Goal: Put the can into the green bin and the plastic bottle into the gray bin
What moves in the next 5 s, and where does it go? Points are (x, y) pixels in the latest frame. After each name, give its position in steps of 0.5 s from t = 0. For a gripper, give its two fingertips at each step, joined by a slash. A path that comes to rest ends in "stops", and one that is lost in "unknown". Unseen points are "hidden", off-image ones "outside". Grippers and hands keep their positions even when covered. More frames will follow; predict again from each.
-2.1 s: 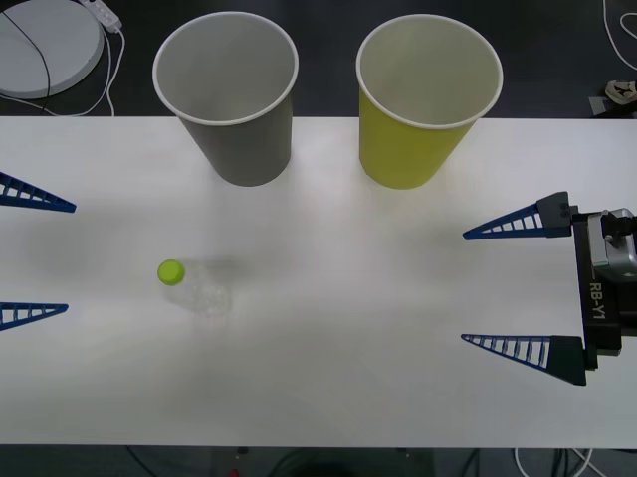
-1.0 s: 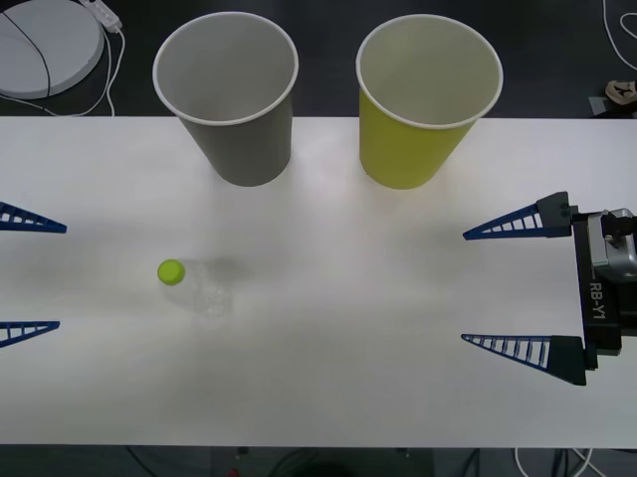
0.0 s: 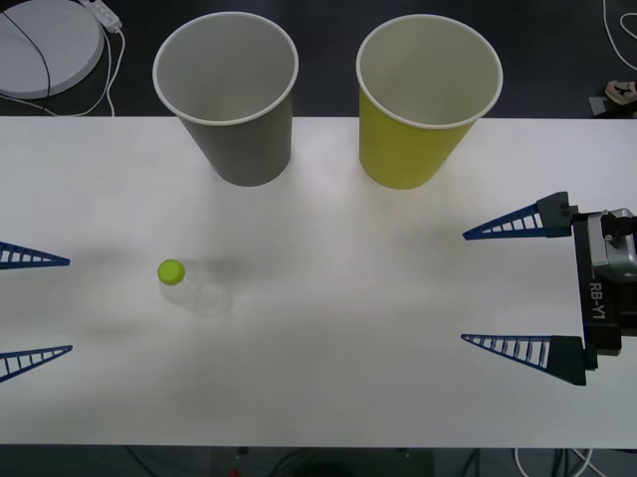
robot's left gripper: (69, 346)/(69, 267) (103, 341)/(97, 266) (134, 340)/(125, 268) (164, 329)/(151, 260) (186, 320)/(171, 253) (209, 312)/(192, 247) (222, 311)/(206, 246) (224, 313)/(207, 249) (220, 295)/(212, 265) (217, 283)/(215, 275) (211, 272)/(208, 264)

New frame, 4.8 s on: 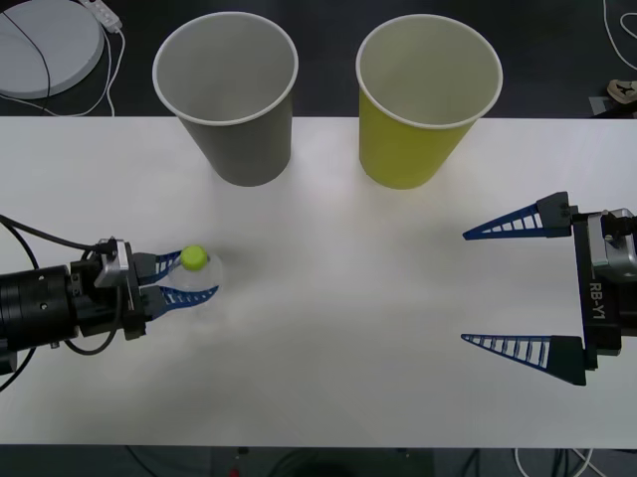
clear plastic bottle with green cap: (198, 284) (183, 265) (160, 252) (135, 237) (112, 225) (84, 211) (45, 200) (11, 176) (9, 123) (14, 87) (39, 59)
robot's left gripper: (216, 279)/(214, 270) (201, 260)/(198, 252) (179, 247)/(176, 238) (155, 226)/(150, 218) (138, 212)/(132, 205) (106, 199)/(100, 192) (73, 187)/(67, 179) (37, 162)/(33, 154) (33, 111)/(28, 103) (40, 77)/(35, 68) (77, 46)/(73, 38)

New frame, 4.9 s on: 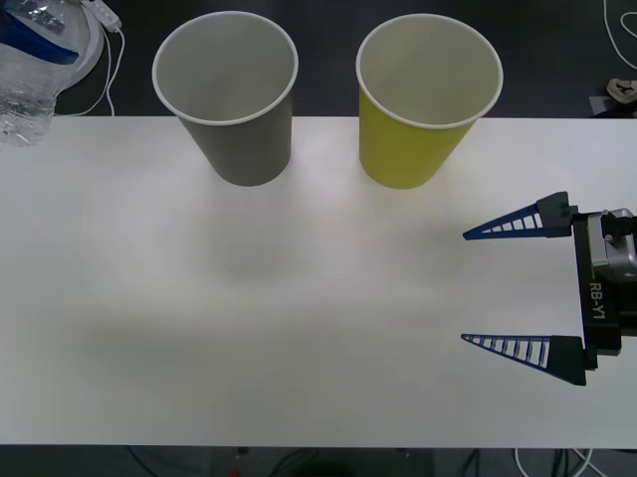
clear plastic bottle with green cap: (35, 62) (69, 40) (86, 12) (127, 8) (183, 10) (189, 11) (202, 52) (219, 116) (224, 124) stops
robot's left gripper: (73, 49)/(69, 41) (106, 26)/(102, 19) outside outside outside outside (267, 5)/outside (269, 12)/outside (262, 18)/outside (214, 37)/outside (152, 71)/(138, 7)

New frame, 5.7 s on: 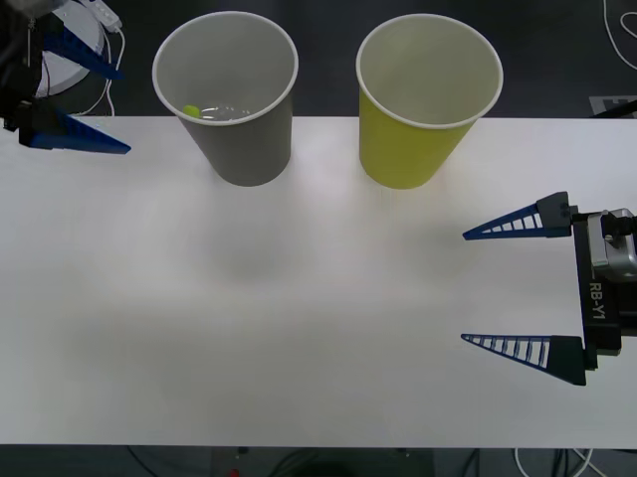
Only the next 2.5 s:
robot's left gripper: (127, 150)/(122, 86) (131, 193)/(134, 127) (165, 230)/(164, 160) (198, 267)/(197, 191) (199, 299)/(203, 221) (178, 304)/(184, 223)

